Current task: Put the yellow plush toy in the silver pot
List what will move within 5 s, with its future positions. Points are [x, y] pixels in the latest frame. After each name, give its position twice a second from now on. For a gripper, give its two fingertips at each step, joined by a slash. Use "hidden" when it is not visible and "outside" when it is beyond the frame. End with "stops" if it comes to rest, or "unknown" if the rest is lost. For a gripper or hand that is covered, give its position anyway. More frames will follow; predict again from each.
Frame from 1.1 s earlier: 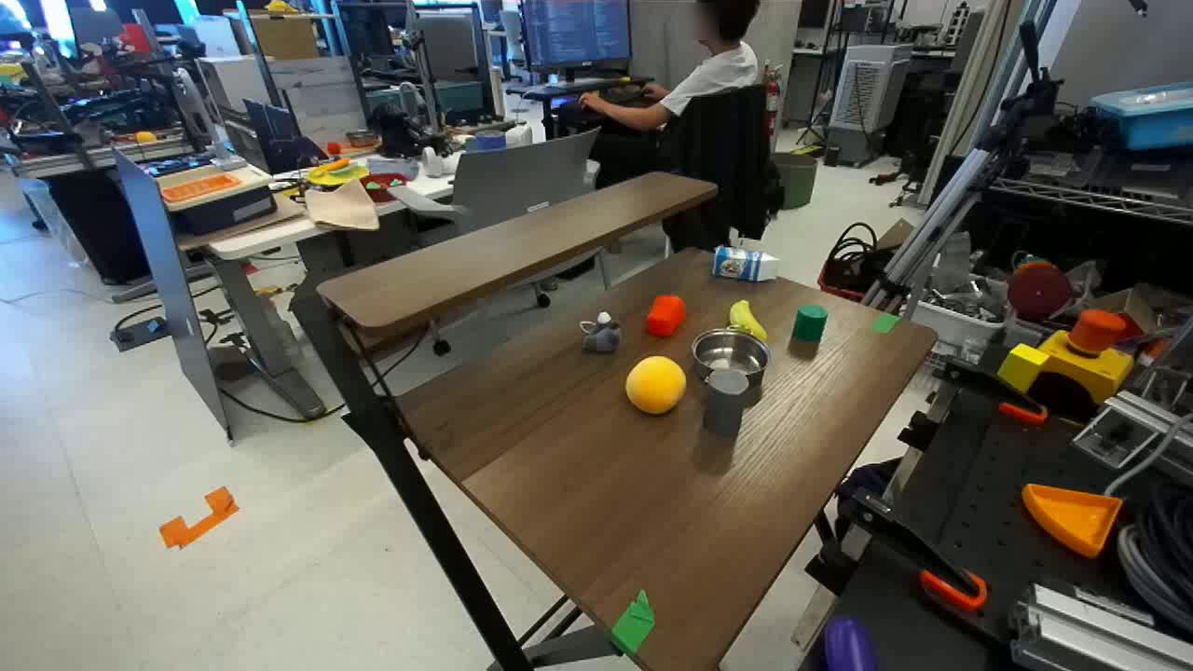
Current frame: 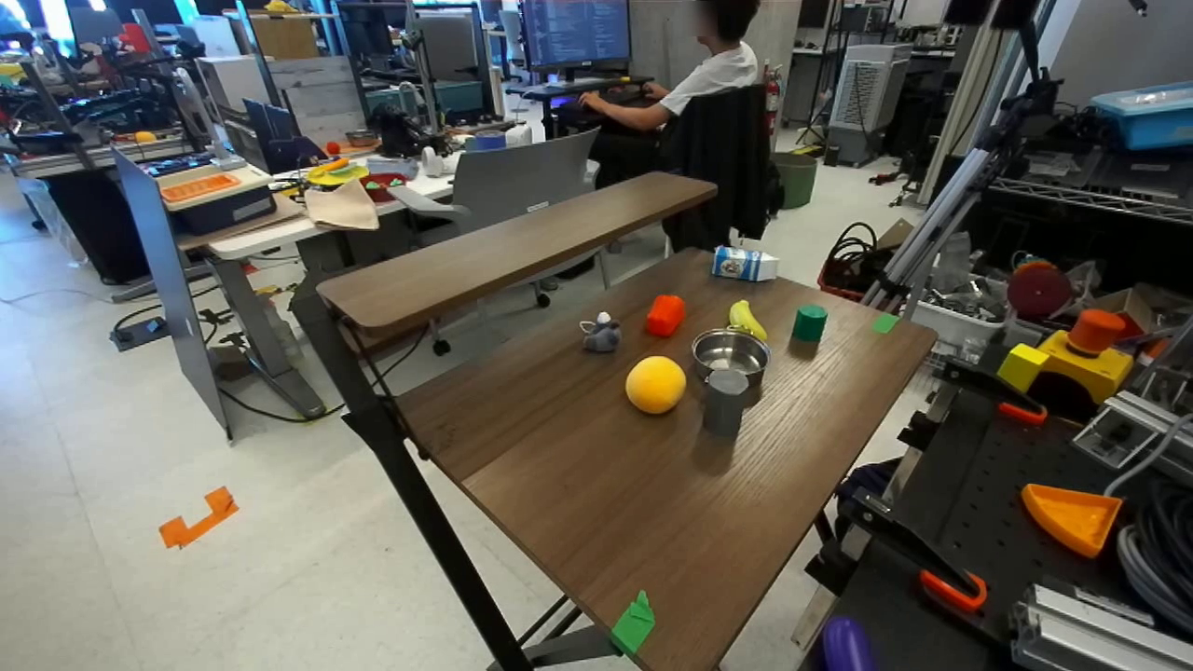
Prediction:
yellow plush ball: [656, 384] [656, 384] [656, 384] [656, 384] [656, 384] [656, 384] [656, 384] [652, 387] [641, 368] [674, 340] [734, 341]
gripper: [1007, 28]/[965, 26] [841, 194]/[796, 214] [730, 300]/[677, 328] [692, 335]/[638, 366] [681, 351]/[628, 382] [685, 348]/[630, 379] [678, 353]/[619, 381] [674, 376]/[627, 399] [651, 370]/[633, 378] [675, 334]/[659, 340] [743, 341]/[726, 346]

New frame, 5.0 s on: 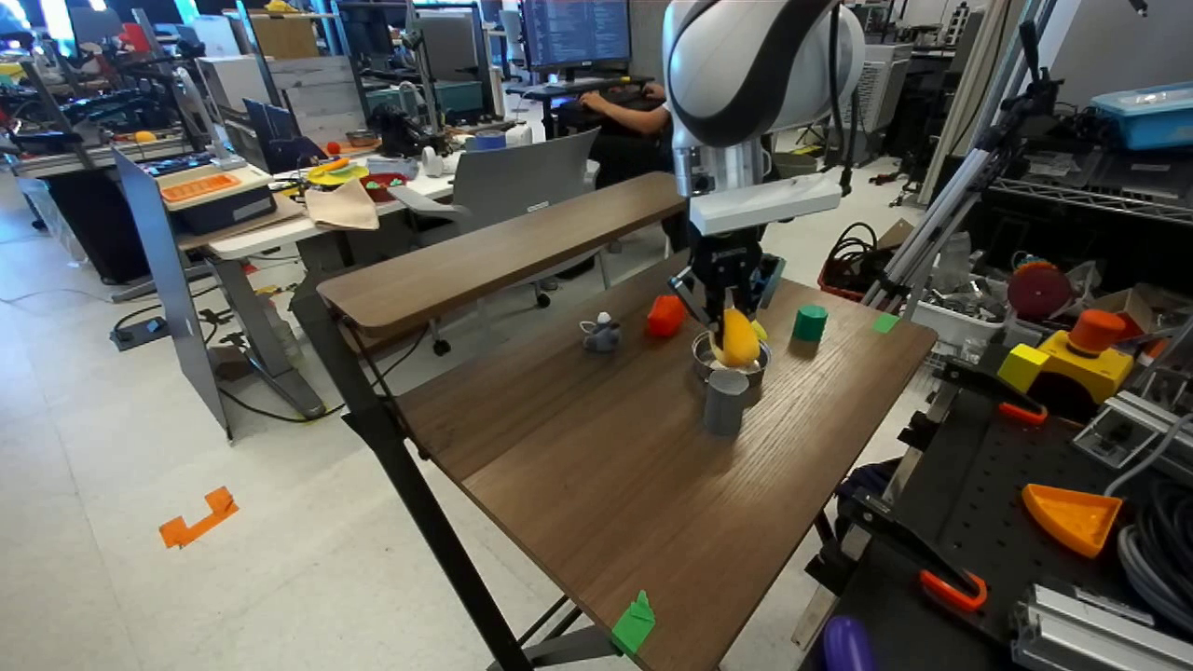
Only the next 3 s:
yellow plush ball: [734, 341] [773, 347] [768, 332] [740, 324] [731, 333] [733, 345] [738, 365]
gripper: [743, 341]/[726, 346] [782, 350]/[765, 353] [775, 334]/[758, 336] [744, 324]/[726, 325] [738, 335]/[720, 337] [748, 339]/[712, 343] [759, 324]/[690, 332]

